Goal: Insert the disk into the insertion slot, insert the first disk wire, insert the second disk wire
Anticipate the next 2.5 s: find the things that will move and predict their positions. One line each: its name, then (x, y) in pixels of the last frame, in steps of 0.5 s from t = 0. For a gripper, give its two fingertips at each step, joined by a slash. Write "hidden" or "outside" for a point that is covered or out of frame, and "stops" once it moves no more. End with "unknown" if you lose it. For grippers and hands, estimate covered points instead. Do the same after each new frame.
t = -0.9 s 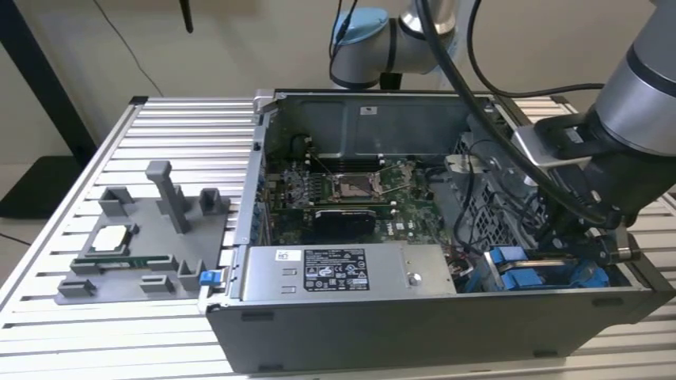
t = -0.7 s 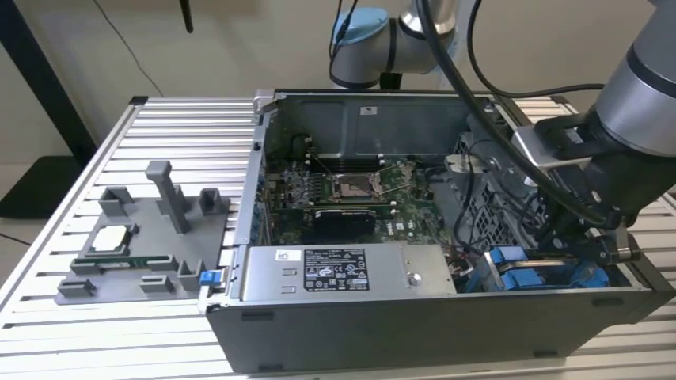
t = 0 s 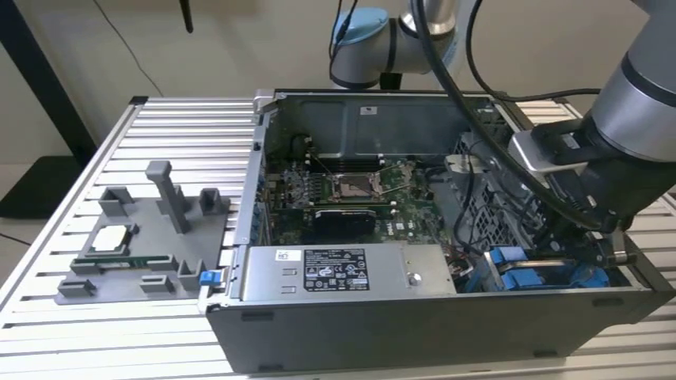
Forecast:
gripper: (550, 248)/(550, 248) (542, 203)/(579, 274) (549, 192)/(590, 263) (553, 188)/(596, 260) (553, 194)/(599, 266) (559, 185)/(607, 257)

